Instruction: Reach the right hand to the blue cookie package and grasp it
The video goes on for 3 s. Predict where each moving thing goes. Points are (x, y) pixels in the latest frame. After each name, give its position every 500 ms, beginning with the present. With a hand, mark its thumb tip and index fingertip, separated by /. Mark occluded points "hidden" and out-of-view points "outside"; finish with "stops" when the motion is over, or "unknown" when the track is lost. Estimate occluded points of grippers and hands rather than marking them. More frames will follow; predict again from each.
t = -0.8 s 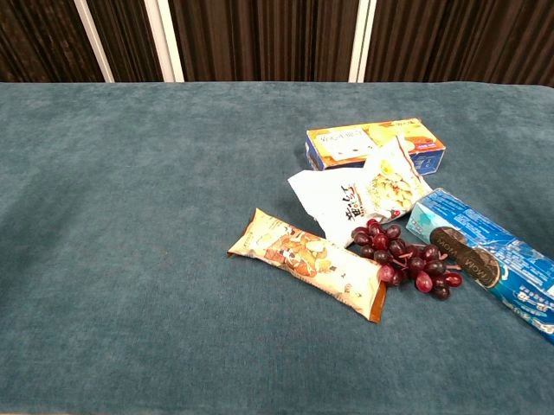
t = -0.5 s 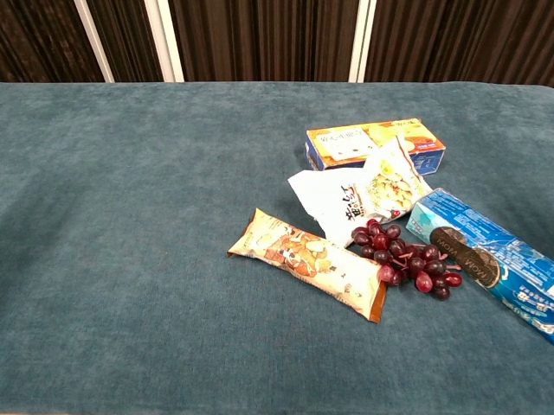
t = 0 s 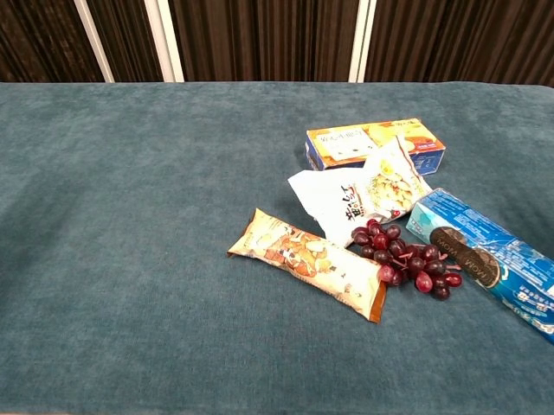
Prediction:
blue cookie box: (497, 262) (497, 262) (497, 262) (497, 262) (497, 262) (497, 262) (495, 245)
right robot hand: outside outside (552, 223)/(518, 130) (508, 265)/(469, 166) (495, 277)/(468, 182) (484, 285)/(463, 194) (479, 264)/(472, 194)

